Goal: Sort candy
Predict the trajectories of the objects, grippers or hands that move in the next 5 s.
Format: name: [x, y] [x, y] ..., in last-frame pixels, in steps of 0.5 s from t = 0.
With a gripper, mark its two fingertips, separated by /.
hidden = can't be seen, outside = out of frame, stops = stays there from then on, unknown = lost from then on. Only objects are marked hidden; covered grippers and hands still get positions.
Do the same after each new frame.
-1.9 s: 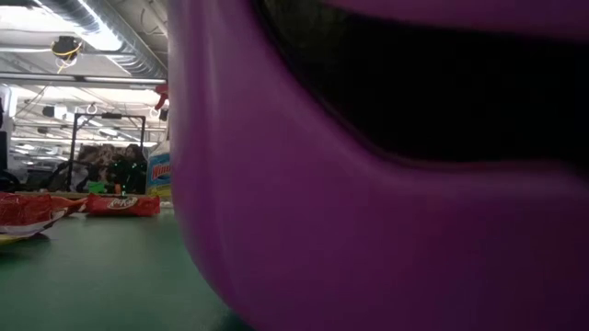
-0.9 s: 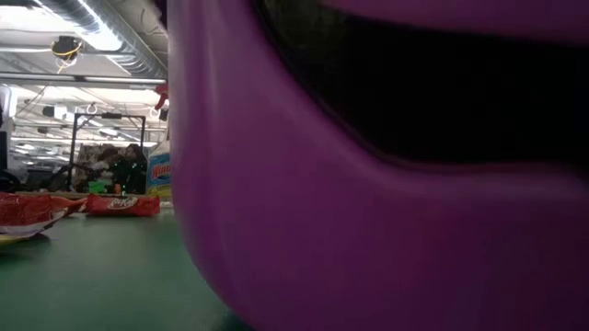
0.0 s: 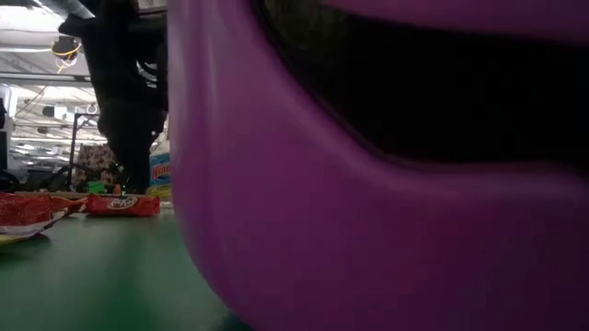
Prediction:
red KitKat bar: [123, 205] [123, 205] [123, 206] [157, 176] hidden hidden hidden hidden hidden hidden hidden
black robot gripper: [141, 195]/[132, 192] [140, 203]/[134, 200] [139, 212]/[135, 207] [167, 181]/[162, 177] outside outside outside outside [141, 191]/[132, 195] [136, 211]/[133, 207] [140, 212]/[138, 209]

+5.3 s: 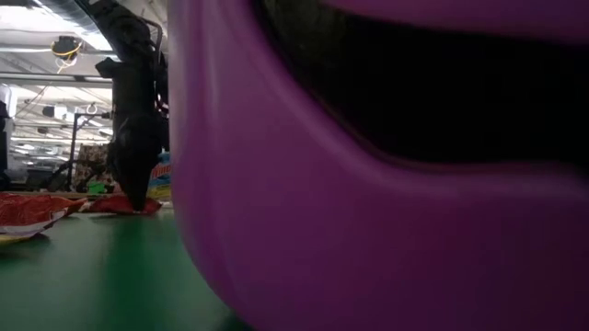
black robot gripper: [139, 211]/[137, 207] outside outside outside outside outside outside outside [168, 35]/[164, 33] [151, 47]/[147, 46] [139, 59]/[135, 57]

